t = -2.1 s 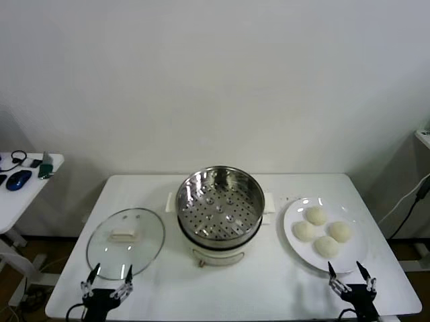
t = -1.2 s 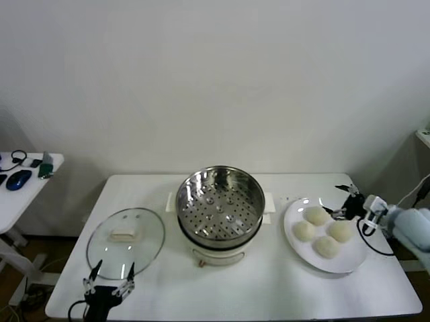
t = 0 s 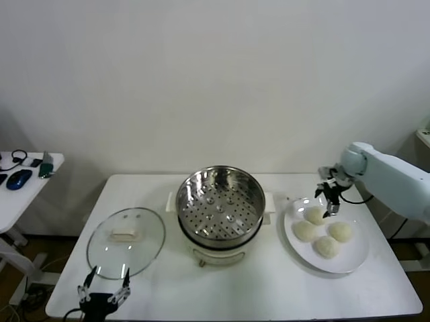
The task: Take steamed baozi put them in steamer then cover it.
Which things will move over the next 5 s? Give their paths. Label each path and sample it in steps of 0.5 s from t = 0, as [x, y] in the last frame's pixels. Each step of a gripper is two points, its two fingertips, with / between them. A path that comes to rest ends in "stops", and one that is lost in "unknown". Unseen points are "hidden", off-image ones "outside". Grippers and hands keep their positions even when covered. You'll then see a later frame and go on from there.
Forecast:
white baozi: [316, 215] [315, 215] [311, 203] [304, 182] [253, 167] [223, 181] [221, 186] [220, 189] stops
robot's left gripper: [98, 264]/[130, 265] [102, 265]/[133, 266] [102, 265]/[133, 267] [103, 264]/[134, 266] [100, 261]/[132, 263] [100, 260]/[132, 263] [99, 261]/[131, 263] [101, 259]/[133, 262] [104, 257]/[135, 260] [103, 258]/[135, 261] [103, 260]/[135, 263]
robot's right gripper: [319, 202]/[327, 222] [318, 206]/[325, 226] [316, 207]/[321, 223] [290, 162]/[299, 178] [228, 162]/[247, 172] [216, 182]/[236, 186] [214, 188]/[234, 191] [217, 177]/[241, 184] [289, 169]/[307, 190] [311, 207]/[320, 231] [308, 218]/[314, 241]

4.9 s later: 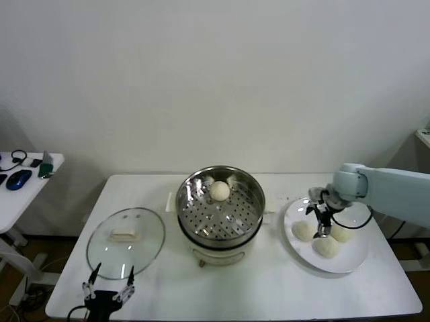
white baozi: [304, 231] [303, 229] [284, 221] [252, 209] [220, 197] [204, 200] [202, 205] stops
robot's right gripper: [309, 217]/[315, 240] [306, 222]/[310, 239] [305, 204]/[309, 220] [262, 150]/[266, 168] [212, 178]/[218, 196] [203, 193]/[209, 210] [202, 196]/[207, 213] [211, 182]/[219, 206] [285, 178]/[295, 203] [321, 215]/[331, 240] [326, 230]/[336, 255]

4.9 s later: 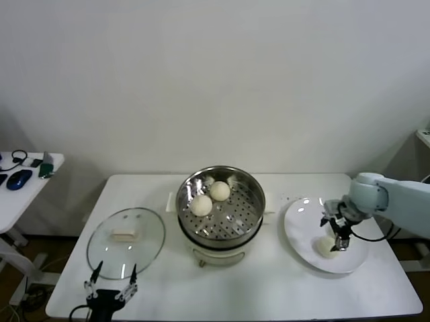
white baozi: [327, 246] [327, 246] [327, 238] [298, 172] [236, 187] [219, 224] [218, 228] stops
robot's right gripper: [326, 229]/[335, 254] [327, 235]/[335, 258] [325, 226]/[333, 245] [285, 162]/[298, 179] [223, 189]/[244, 200] [213, 221]/[234, 227] [210, 226]/[235, 231] [251, 182]/[275, 196] [335, 186]/[349, 209] [346, 208]/[356, 231] [343, 222]/[352, 244]

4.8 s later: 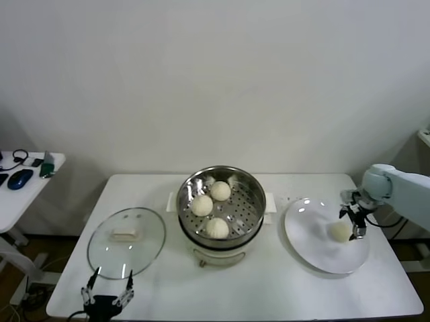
white baozi: [341, 231] [339, 226] [327, 217] [281, 197] [254, 190] [246, 198] [238, 206] stops
robot's left gripper: [101, 265]/[133, 267] [100, 265]/[133, 267] [103, 262]/[135, 264] [104, 259]/[136, 261] [100, 258]/[133, 259] [99, 259]/[131, 260] [98, 259]/[131, 259] [101, 248]/[134, 248] [107, 239]/[138, 242] [111, 232]/[142, 238] [105, 230]/[135, 240]
robot's right gripper: [344, 220]/[354, 242] [343, 224]/[351, 242] [329, 198]/[337, 216] [275, 167]/[283, 187] [248, 191]/[255, 211] [241, 196]/[248, 215] [241, 184]/[250, 207] [251, 137]/[244, 161] [283, 141]/[265, 158] [326, 188]/[303, 196] [340, 226]/[315, 231]

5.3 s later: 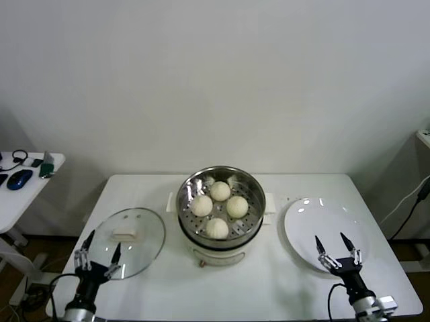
glass lid with white handle: [126, 243] [126, 243] [126, 243] [126, 243] [126, 243] [124, 241] [120, 230] [117, 202] [164, 196] [206, 193] [221, 201]
robot's left gripper: [97, 228]/[123, 241] [100, 227]/[114, 241] [110, 223]/[119, 237] [113, 219]/[120, 232] [119, 218]/[123, 226] [120, 224]/[121, 225] [108, 213]/[109, 214] [102, 179]/[104, 181] [151, 172]/[152, 174] [195, 169]/[195, 171] [214, 175]/[215, 176]
robot's right gripper: [338, 235]/[312, 238] [333, 244]/[308, 247] [334, 247]/[308, 249] [336, 246]/[310, 248] [337, 244]/[311, 247] [336, 243]/[309, 246] [337, 242]/[310, 245] [339, 242]/[311, 245] [337, 239]/[310, 242] [339, 239]/[312, 242] [343, 242]/[316, 243]

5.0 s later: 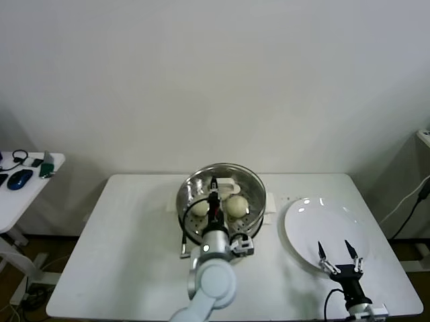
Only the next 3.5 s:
robot's left gripper: [214, 175]/[215, 176] [217, 177]/[218, 179] [216, 180]/[216, 181] [217, 179]/[218, 185] [216, 177]/[224, 195] [157, 170]/[183, 186] [108, 196]/[140, 199] [101, 223]/[130, 223]

